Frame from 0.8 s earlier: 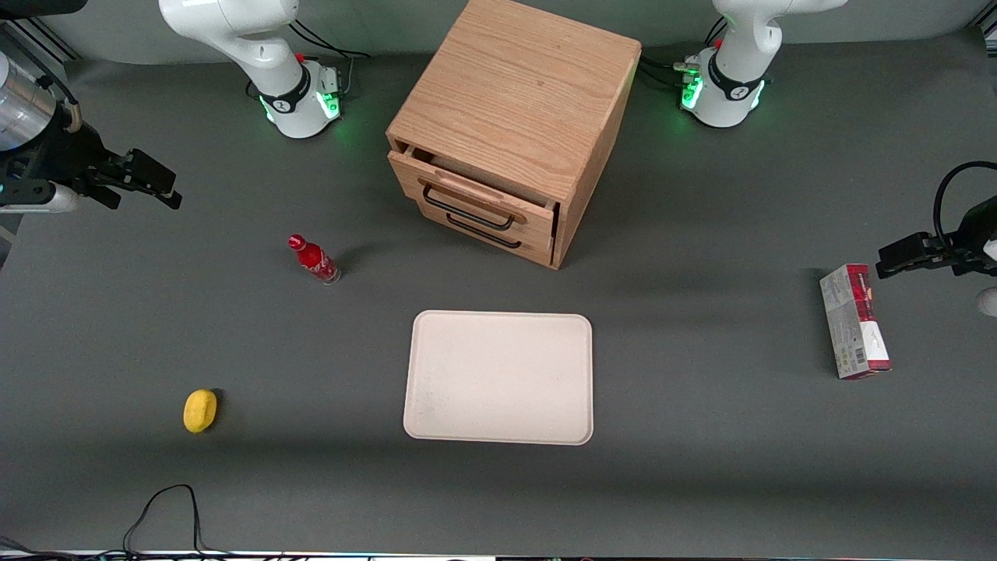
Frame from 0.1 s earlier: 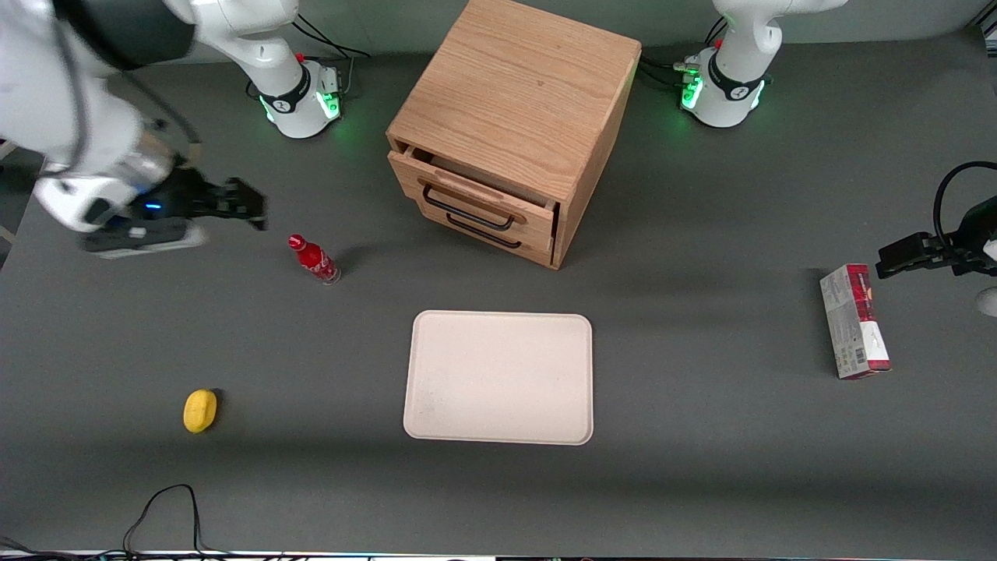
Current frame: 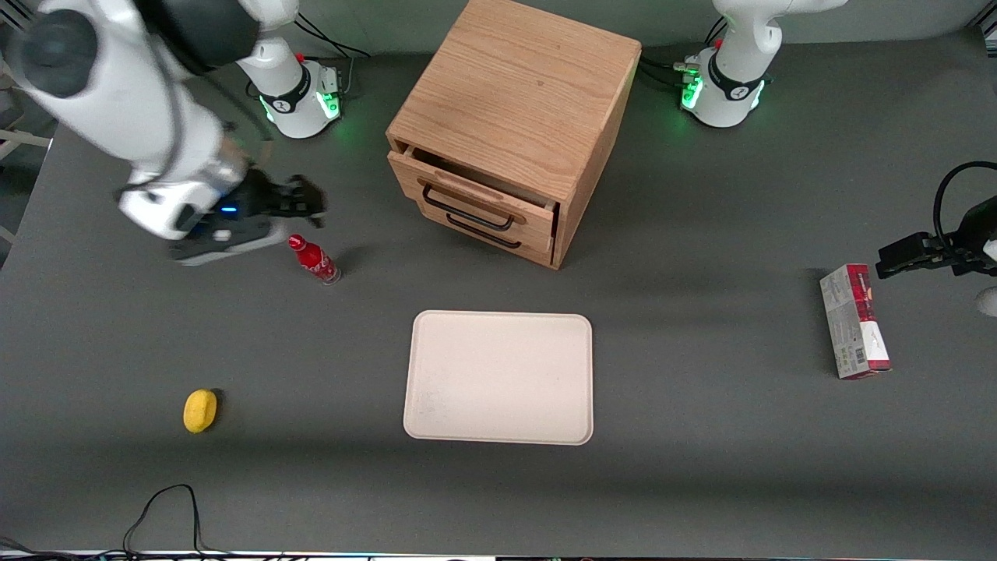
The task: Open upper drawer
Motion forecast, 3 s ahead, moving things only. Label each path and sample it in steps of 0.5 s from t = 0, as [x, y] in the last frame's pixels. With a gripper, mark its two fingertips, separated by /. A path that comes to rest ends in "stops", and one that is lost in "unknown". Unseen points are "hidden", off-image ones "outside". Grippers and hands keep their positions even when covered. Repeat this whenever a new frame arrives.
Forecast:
wooden upper drawer with black handle: [500, 142] [500, 142] [500, 142] [482, 178] [463, 216] [449, 242] [447, 246]
gripper: [263, 239]/[320, 223] [400, 222]/[441, 185] [438, 247]/[471, 209] [436, 273]/[466, 234] [390, 337]/[422, 296] [346, 376]/[385, 336] [250, 327]/[304, 295]

